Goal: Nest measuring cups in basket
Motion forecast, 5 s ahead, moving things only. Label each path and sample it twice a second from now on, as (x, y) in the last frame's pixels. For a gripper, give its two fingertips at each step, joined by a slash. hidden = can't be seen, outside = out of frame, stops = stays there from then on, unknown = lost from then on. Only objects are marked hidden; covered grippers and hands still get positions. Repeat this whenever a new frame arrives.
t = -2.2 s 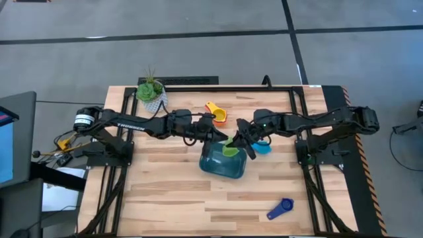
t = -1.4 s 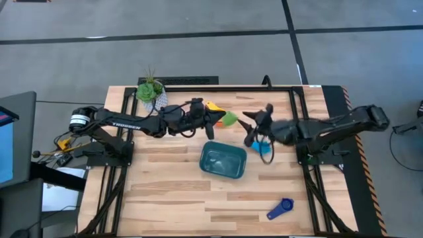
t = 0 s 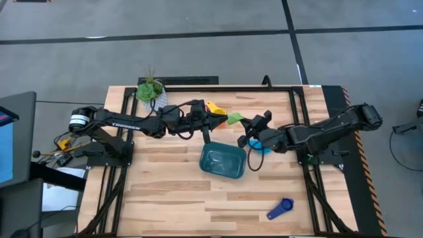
green measuring cup: (233, 118) (229, 117) (222, 113) (216, 110) (215, 112) stops
light blue measuring cup: (258, 146) (258, 146) (258, 146) (258, 146) (258, 146) (258, 146) (258, 146) (258, 146) (250, 139) (236, 126) (222, 114)
robot's left gripper: (227, 116)/(227, 116) (221, 110)/(222, 111) (202, 102)/(206, 105) (195, 102)/(199, 106) (195, 103)/(199, 106) (195, 104)/(199, 108) (197, 117)/(201, 121) stops
robot's right gripper: (238, 119)/(239, 119) (237, 121)/(237, 121) (234, 107)/(234, 107) (224, 108)/(225, 108) (225, 112)/(227, 112) (227, 112)/(230, 111) (256, 142)/(258, 138) (262, 147)/(264, 139) (262, 146)/(263, 141) (256, 137)/(256, 136) (231, 117)/(231, 116)

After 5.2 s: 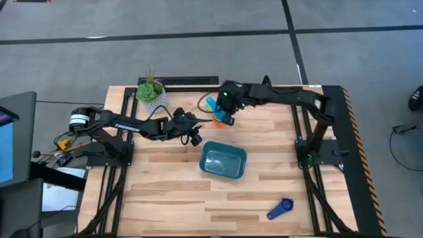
robot's left gripper: (199, 120)/(202, 125) (197, 121)/(200, 126) (197, 121)/(200, 125) (198, 121)/(201, 126) (206, 118)/(208, 123) (203, 113)/(205, 118) (204, 104)/(207, 109) (205, 101)/(208, 105) (207, 107)/(210, 111) (211, 104)/(213, 108) (203, 111)/(205, 115)
robot's right gripper: (223, 110)/(223, 110) (222, 112)/(222, 111) (221, 113)/(222, 108) (224, 109)/(227, 102) (226, 102)/(228, 99) (223, 102)/(223, 101) (220, 105)/(220, 104) (220, 104)/(220, 104) (220, 105)/(220, 104) (221, 108)/(221, 108) (229, 107)/(230, 106)

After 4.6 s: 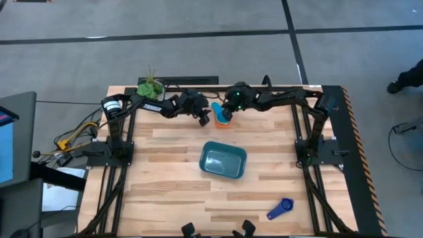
dark blue measuring cup: (282, 208) (282, 208) (282, 208) (282, 208) (282, 208) (279, 202) (278, 200) (277, 186) (276, 163) (255, 132) (237, 110)
robot's left gripper: (209, 105)/(211, 110) (202, 111)/(205, 115) (200, 120)/(202, 124) (205, 118)/(208, 123) (208, 116)/(211, 120) (208, 117)/(211, 121) (208, 117)/(211, 121) (209, 117)/(211, 122) (209, 120)/(211, 125) stops
robot's right gripper: (221, 107)/(221, 106) (234, 111)/(235, 110) (262, 148)/(263, 145) (280, 177)/(281, 173) (288, 196)/(289, 192) (287, 202)/(288, 197) (286, 201)/(287, 197) (282, 196)/(282, 195) (284, 165)/(285, 165) (260, 132)/(261, 132) (242, 115)/(243, 115)

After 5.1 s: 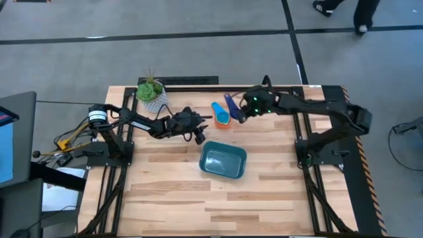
dark blue measuring cup: (233, 108) (219, 109) (217, 116) stops
robot's left gripper: (206, 120)/(208, 124) (203, 121)/(206, 125) (203, 121)/(205, 125) (204, 117)/(207, 122) (202, 104)/(205, 108) (203, 127)/(203, 132) (208, 114)/(209, 119) (210, 98)/(212, 103) (205, 113)/(205, 117) (208, 106)/(208, 106) (210, 112)/(210, 112)
robot's right gripper: (238, 112)/(239, 112) (225, 112)/(226, 111) (224, 114)/(226, 112) (223, 115)/(227, 112) (225, 112)/(228, 109) (240, 125)/(243, 122) (242, 137)/(245, 134) (242, 138)/(245, 135) stops

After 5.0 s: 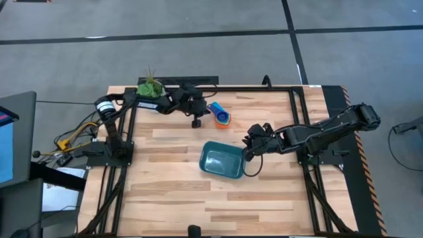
robot's left gripper: (210, 112)/(210, 112) (213, 110)/(213, 110) (210, 107)/(210, 107) (221, 88)/(221, 88) (229, 92)/(229, 92) (226, 96)/(226, 96) (221, 101)/(221, 101) (217, 103)/(217, 103) (217, 99)/(217, 99) (217, 102)/(217, 102) (211, 110)/(211, 110)

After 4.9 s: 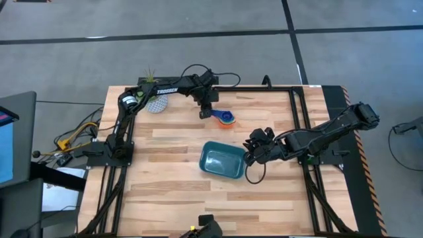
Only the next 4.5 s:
robot's left gripper: (212, 108)/(212, 108) (209, 110)/(209, 110) (203, 108)/(203, 108) (196, 112)/(196, 112) (208, 108)/(208, 116) (213, 110)/(212, 121) (219, 111)/(217, 121) stops
robot's right gripper: (243, 144)/(246, 141) (243, 145)/(246, 141) (248, 152)/(251, 148) (260, 156)/(263, 153) (254, 165)/(256, 162) stops

